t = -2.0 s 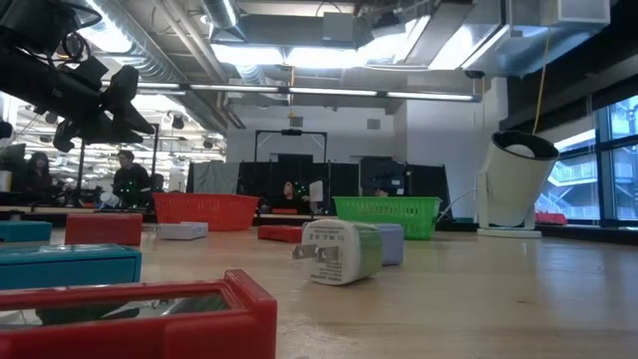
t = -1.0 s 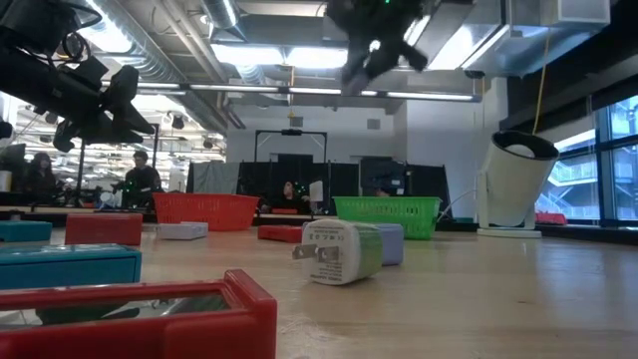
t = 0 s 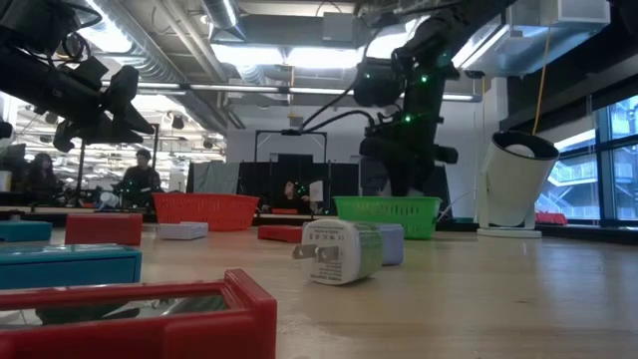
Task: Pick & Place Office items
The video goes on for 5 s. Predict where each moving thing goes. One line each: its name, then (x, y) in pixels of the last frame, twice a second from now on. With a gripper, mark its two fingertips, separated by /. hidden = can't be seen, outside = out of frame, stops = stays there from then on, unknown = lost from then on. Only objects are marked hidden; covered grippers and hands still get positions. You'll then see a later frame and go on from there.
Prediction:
robot's right gripper: (397, 204)/(406, 204) (391, 204)/(405, 203) (372, 178)/(393, 179) (379, 138)/(397, 142) (407, 119)/(418, 131) (539, 60)/(507, 94) outside outside outside outside outside

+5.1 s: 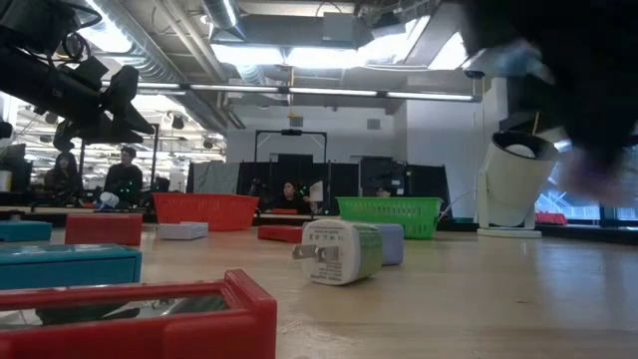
pink and white charger plug: (592, 179) hidden hidden (344, 113) (367, 151) (393, 192) (403, 202) stops
robot's left gripper: (143, 140)/(154, 132) (143, 140)/(154, 133) (143, 140)/(154, 132) (143, 140)/(154, 133) (143, 140)/(154, 133) (143, 140)/(154, 132) (143, 140)/(154, 133) (143, 140)/(154, 132) (143, 140)/(154, 132) (144, 140)/(154, 132) (167, 111)/(172, 98)
robot's right gripper: (606, 177)/(585, 183) outside outside (330, 89)/(339, 92) (351, 156)/(363, 159) (388, 195)/(400, 194) (392, 202)/(407, 201) (378, 178)/(401, 178) (336, 86)/(355, 90) (362, 36)/(379, 36) (389, 33)/(405, 28)

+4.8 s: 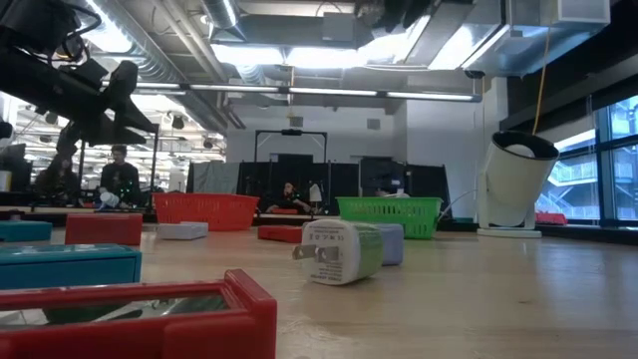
small teal box: (23, 231) (23, 231) (23, 231) (23, 231) (23, 231) (23, 231) (23, 231) (29, 231) (30, 230) (182, 127) (238, 67)
robot's left gripper: (146, 141)/(156, 132) (177, 35)/(173, 16) (215, 94)/(214, 76) (174, 101)/(164, 84) (135, 104)/(119, 88) (64, 129)/(13, 102) (40, 191)/outside (52, 225)/(0, 237) (38, 230)/(9, 236) (200, 126)/(196, 123) (289, 23)/(294, 11)

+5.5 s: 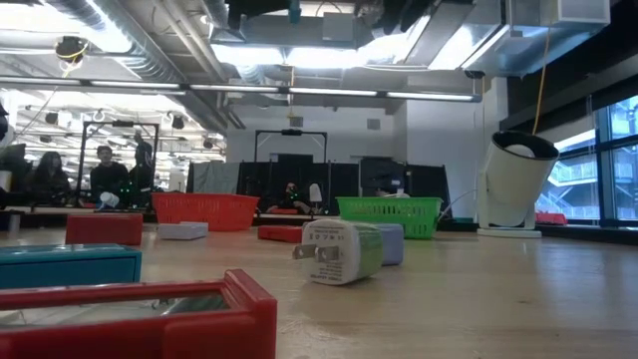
small teal box: (294, 8) (267, 81) (245, 139) hidden hidden hidden hidden hidden hidden hidden hidden
robot's left gripper: (294, 3)/outside (281, 45)/(288, 35) (238, 163)/(249, 162) (213, 204)/(224, 205) (210, 207)/(223, 210) (210, 178)/(223, 179) (208, 161)/(229, 158) (160, 183)/(197, 183) (169, 204)/(210, 200) (167, 225)/(206, 223) (174, 237)/(202, 237)
robot's right gripper: (387, 35)/(403, 32) (385, 34)/(401, 32) (385, 34)/(401, 32) (385, 34)/(401, 32) (385, 34)/(401, 32) (384, 34)/(400, 31) (386, 35)/(398, 30) (386, 36)/(396, 31) (380, 33)/(390, 29) stops

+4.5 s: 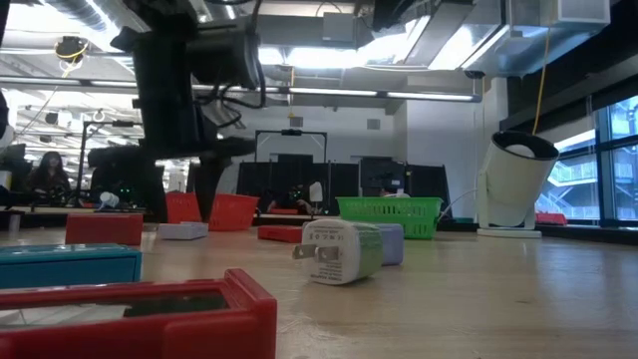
small white box: (182, 230) (180, 230) (224, 184) (295, 26) (263, 55) (212, 154) (199, 193) hidden hidden hidden hidden
robot's left gripper: (167, 225)/(206, 223) (174, 237)/(202, 237) (236, 186)/(255, 179) (299, 32)/(309, 17) (272, 68)/(283, 60) (209, 158)/(222, 158) (197, 194)/(211, 196) (195, 196)/(214, 198) (220, 152)/(238, 144) (197, 86)/(212, 57) (54, 73)/(16, 13)
robot's right gripper: (375, 31)/(386, 28) (375, 31)/(386, 28) (368, 28)/(380, 26) (365, 26)/(377, 24) (359, 23)/(369, 26) (353, 4)/(359, 21) (349, 1)/(355, 18) outside/(350, 15) stops

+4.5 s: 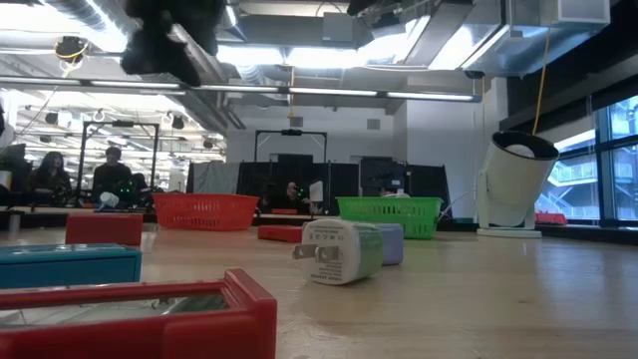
robot's left gripper: (197, 86)/(212, 57) (54, 73)/(16, 13) outside outside outside outside outside outside (150, 74)/(148, 58) outside (252, 5)/outside

